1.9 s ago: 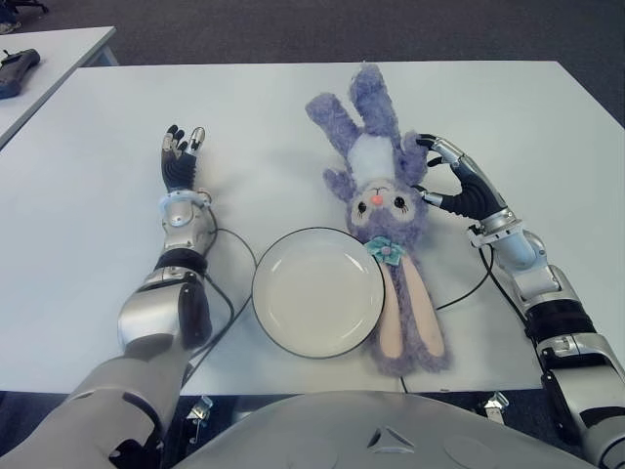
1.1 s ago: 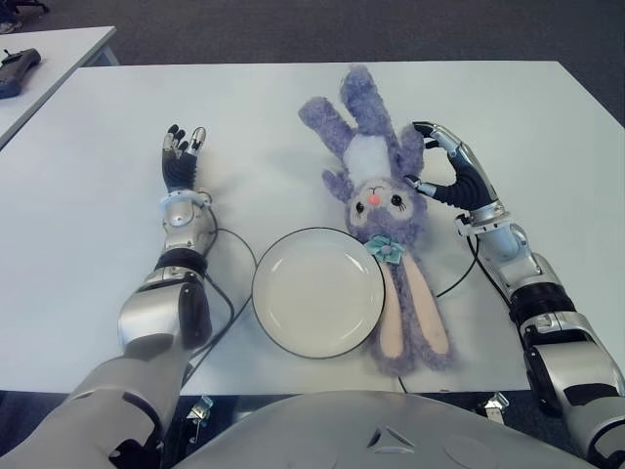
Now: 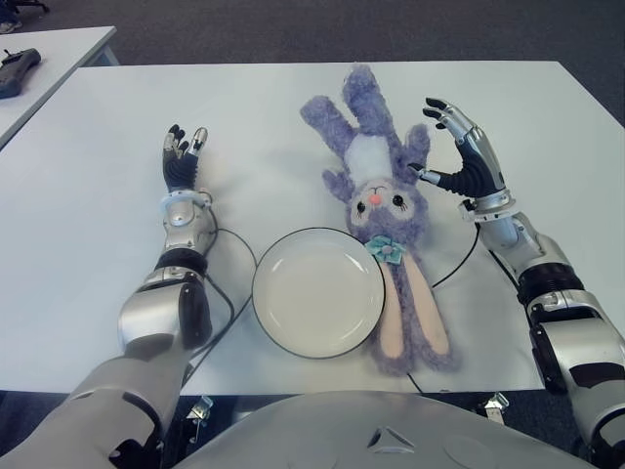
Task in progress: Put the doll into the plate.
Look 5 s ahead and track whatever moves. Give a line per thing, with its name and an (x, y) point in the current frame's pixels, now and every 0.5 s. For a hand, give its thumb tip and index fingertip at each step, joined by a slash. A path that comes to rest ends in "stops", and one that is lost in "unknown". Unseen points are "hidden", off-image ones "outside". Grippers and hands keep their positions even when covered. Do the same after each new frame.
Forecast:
right robot hand: (409, 165)/(427, 101) (410, 163)/(431, 88) (406, 160)/(427, 79) (392, 165)/(406, 87) (383, 168)/(392, 97) (371, 171)/(378, 106) (376, 176)/(384, 106) (385, 180)/(394, 111) (390, 177)/(403, 109) (393, 173)/(406, 110) (395, 169)/(407, 116)

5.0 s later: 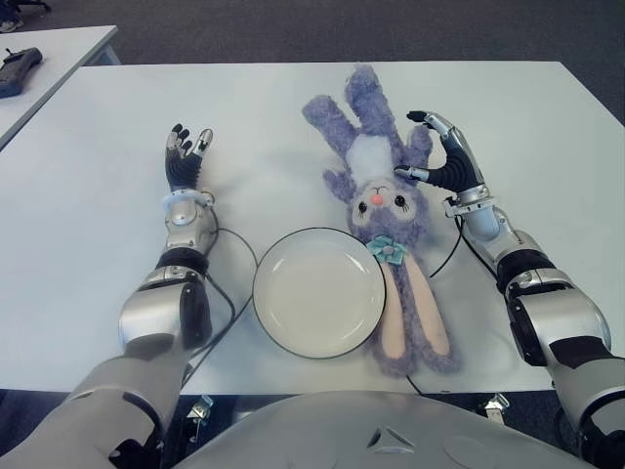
right robot hand: (394, 170)/(407, 115) (401, 158)/(404, 126) (408, 151)/(405, 130) (415, 145)/(408, 131) (422, 140)/(410, 132) (422, 140)/(413, 133) (418, 144)/(415, 132) (402, 175)/(412, 118) (402, 176)/(411, 120) (400, 172)/(408, 121) (403, 168)/(408, 121)

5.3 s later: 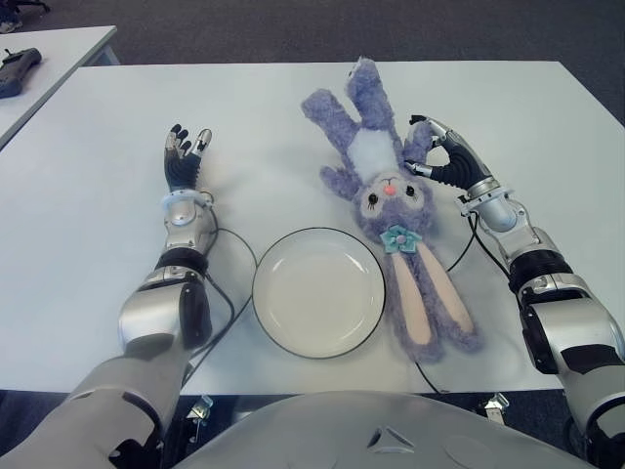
purple plush rabbit doll: (392, 199) (389, 201) (389, 201) (389, 201) (389, 201) (389, 201) (384, 203) (375, 202) (370, 201) (372, 199) (383, 196)
right robot hand: (405, 165)/(410, 120) (405, 159)/(414, 109) (410, 151)/(413, 103) (414, 143)/(413, 97) (410, 140)/(410, 90) (389, 154)/(391, 106) (371, 157)/(378, 115) (358, 159)/(368, 116) (350, 160)/(362, 117) (353, 158)/(365, 117) (386, 146)/(388, 125)

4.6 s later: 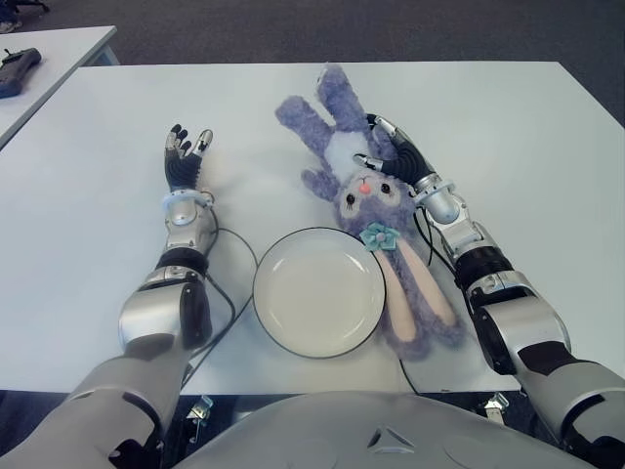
purple plush rabbit doll: (372, 198) (386, 195) (394, 191) (404, 186) (404, 186) (404, 186) (404, 186) (401, 187) (391, 192) (379, 197) (373, 197)
right robot hand: (353, 157)/(366, 117) (394, 143)/(394, 127) (411, 150)/(410, 141) (424, 155)/(423, 141) (428, 149)/(424, 142) (428, 148)/(425, 143) (432, 144)/(429, 138) (428, 141)/(425, 135) (414, 143)/(418, 122) (405, 143)/(418, 106) (408, 136)/(421, 98)

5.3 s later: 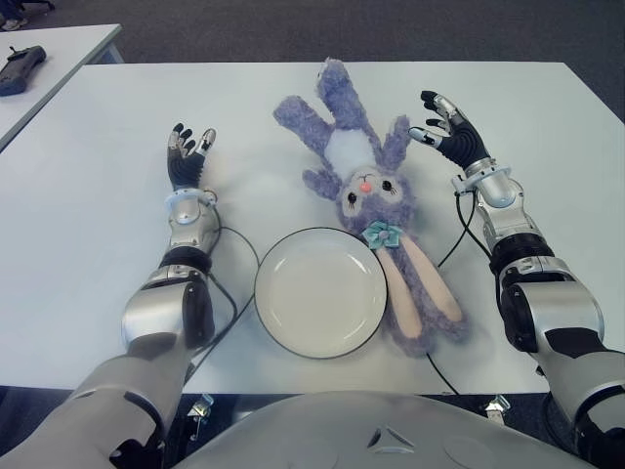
right robot hand: (409, 132)/(422, 95) (418, 105)/(430, 67) (425, 67)/(439, 23) (423, 49)/(439, 6) (410, 52)/(424, 7) (395, 72)/(407, 23) (382, 91)/(391, 47) (371, 105)/(376, 62) (363, 113)/(368, 69) (355, 121)/(364, 76) (350, 128)/(360, 82)

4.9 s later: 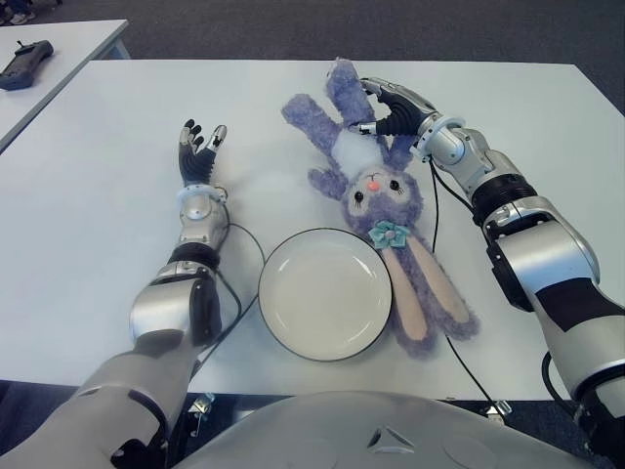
purple plush rabbit doll: (381, 198) (380, 196) (380, 193) (379, 193) (378, 192) (376, 188) (382, 177) (390, 163) (397, 148) (406, 135) (414, 114)
right robot hand: (350, 128)/(360, 81) (350, 128)/(360, 86) (351, 126)/(359, 90) (350, 124)/(351, 95) (347, 125)/(348, 96) (352, 119)/(354, 92) (364, 108)/(367, 79) (377, 94)/(381, 62) (388, 77)/(393, 42) (400, 63)/(406, 25) (411, 37)/(418, 0)

